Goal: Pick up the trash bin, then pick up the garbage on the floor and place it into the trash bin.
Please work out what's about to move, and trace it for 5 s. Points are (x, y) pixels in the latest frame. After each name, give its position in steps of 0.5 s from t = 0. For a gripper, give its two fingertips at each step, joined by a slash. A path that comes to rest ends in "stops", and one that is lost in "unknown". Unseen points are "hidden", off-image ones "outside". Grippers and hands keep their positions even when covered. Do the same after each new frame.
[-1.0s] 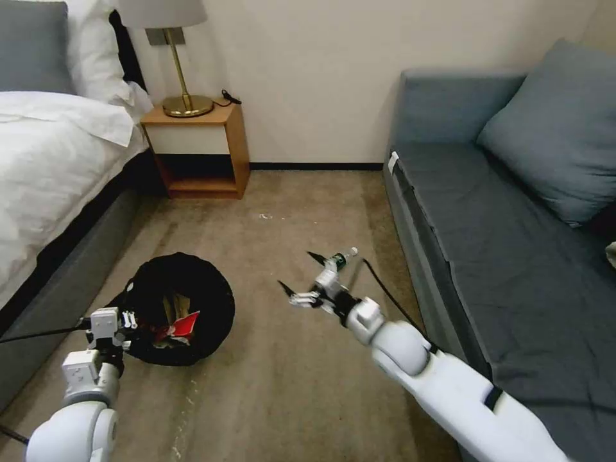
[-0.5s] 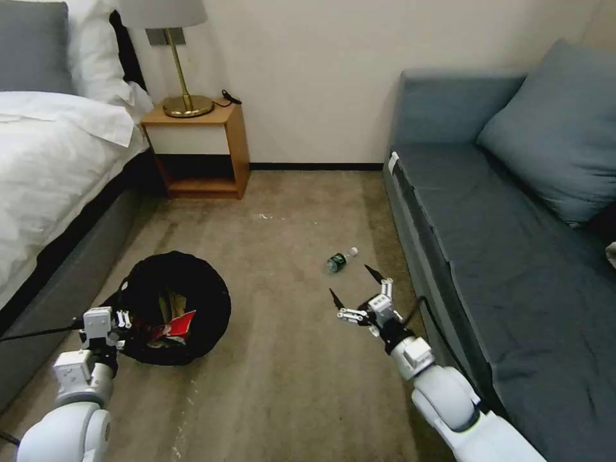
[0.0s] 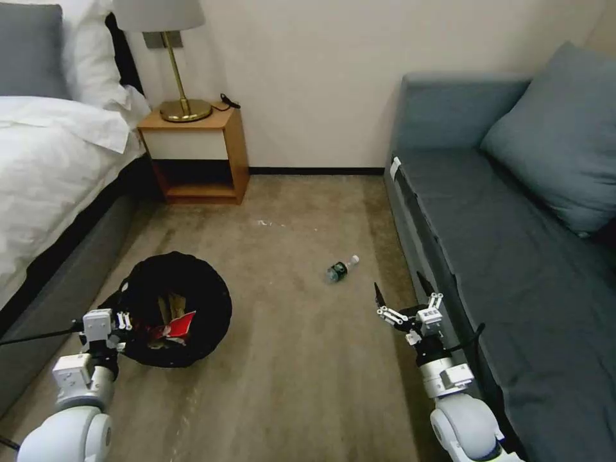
plastic bottle with green label: (342, 269) (347, 300) (349, 322) (349, 327) (348, 327) (348, 327) (348, 327) (349, 328) (335, 311) (289, 282) (235, 278)
robot's right gripper: (416, 275)/(375, 286) (409, 275)/(367, 286) (396, 272)/(356, 284) (389, 274)/(350, 286) (372, 278)/(338, 289) (365, 304)/(333, 303) (361, 317)/(331, 316) (360, 330)/(337, 330) (352, 320)/(344, 321) (287, 280)/(280, 283) (235, 276)/(228, 282)

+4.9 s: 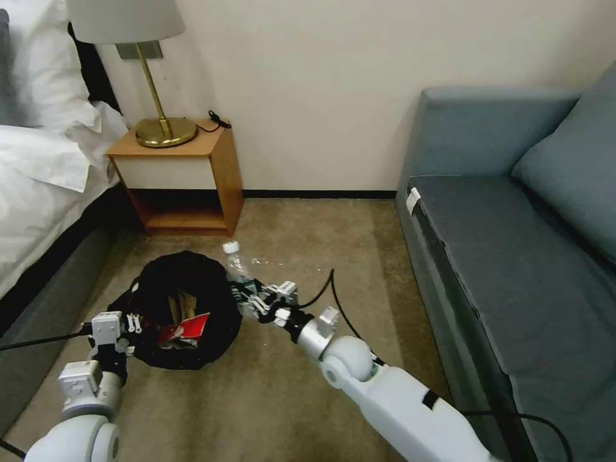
trash bin with black liner: (185, 311) (188, 310) (187, 311) (180, 308) (173, 306) (173, 315) (175, 327) stops
plastic bottle with green label: (242, 276) (210, 284) (200, 291) (196, 297) (191, 303) (192, 313) (191, 323) (186, 326) stops
robot's left gripper: (132, 297)/(136, 297) (136, 297)/(140, 297) (136, 298)/(140, 298) (135, 298)/(139, 297) (126, 301)/(130, 300) (115, 325)/(117, 323) (122, 337)/(126, 333) (106, 341)/(128, 320) (114, 282)/(163, 275) (136, 273)/(185, 271) (184, 268)/(225, 270)
robot's right gripper: (244, 279)/(237, 284) (215, 286)/(208, 292) (211, 289)/(194, 305) (228, 280)/(197, 309) (292, 231)/(256, 248) (378, 222)/(336, 228) (396, 238)/(353, 241) (385, 247)/(343, 249) (423, 257)/(378, 260) (472, 273)/(417, 273) (466, 283)/(412, 282)

